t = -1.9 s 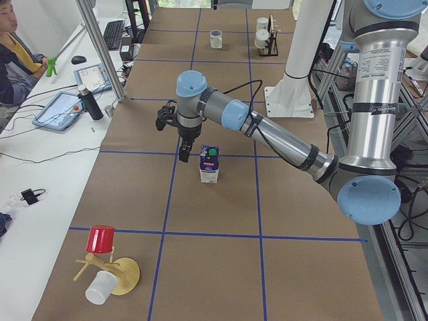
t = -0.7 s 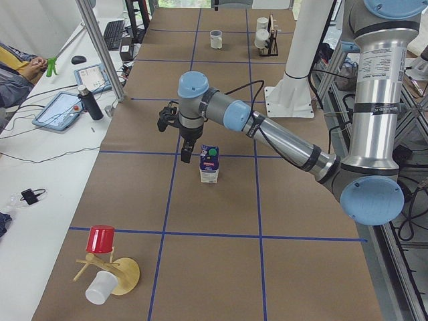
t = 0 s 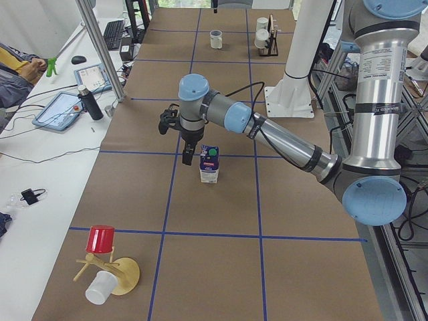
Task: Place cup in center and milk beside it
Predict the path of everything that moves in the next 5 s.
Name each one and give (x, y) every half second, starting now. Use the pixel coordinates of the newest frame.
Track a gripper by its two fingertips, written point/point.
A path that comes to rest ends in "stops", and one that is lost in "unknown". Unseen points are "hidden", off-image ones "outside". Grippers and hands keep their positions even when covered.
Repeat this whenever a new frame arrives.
right gripper: (215, 13)/(215, 11) (213, 21)/(212, 19) (212, 28)/(212, 26) (215, 31)/(215, 29) (218, 34)/(217, 32) (215, 34)/(215, 32) (213, 35)/(212, 33) (203, 50)/(203, 48) (194, 67)/(194, 65) (190, 76)/(190, 74) (189, 79)/(189, 77)

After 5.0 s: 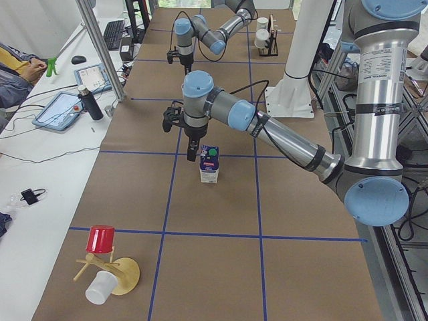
blue and white milk carton: (209, 164) (209, 164) (209, 164) (209, 164) (209, 164) (209, 164) (209, 164) (204, 150) (196, 130) (187, 111) (175, 97)
left gripper: (191, 161)/(192, 158) (197, 158)/(198, 154) (204, 155)/(205, 151) (209, 154)/(210, 149) (208, 157)/(209, 150) (208, 157)/(208, 151) (207, 156)/(208, 151) (201, 142)/(201, 138) (192, 121)/(192, 117) (182, 102)/(183, 98) (171, 88)/(171, 85)
right gripper: (189, 80)/(189, 78) (192, 72)/(192, 69) (194, 63)/(194, 60) (197, 56)/(197, 53) (198, 56)/(198, 53) (199, 55)/(199, 52) (200, 54)/(200, 52) (202, 50)/(202, 48) (204, 44)/(204, 42) (207, 39)/(207, 37) (212, 35)/(212, 32)

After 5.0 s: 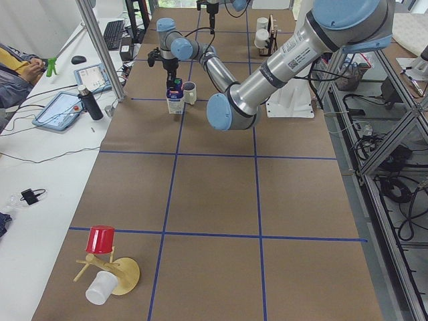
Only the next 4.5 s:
left gripper: (171, 88)/(171, 85) (171, 89)/(171, 86) (171, 90)/(171, 86) (179, 111)/(180, 107) (190, 137)/(191, 134) (198, 154)/(199, 150) (201, 149)/(202, 145) (204, 144)/(204, 141) stops
right gripper: (212, 35)/(212, 32) (212, 34)/(212, 31) (212, 32)/(212, 30) (212, 28)/(212, 26) (212, 23)/(212, 21) (213, 20)/(213, 18) (214, 19)/(214, 17) stops

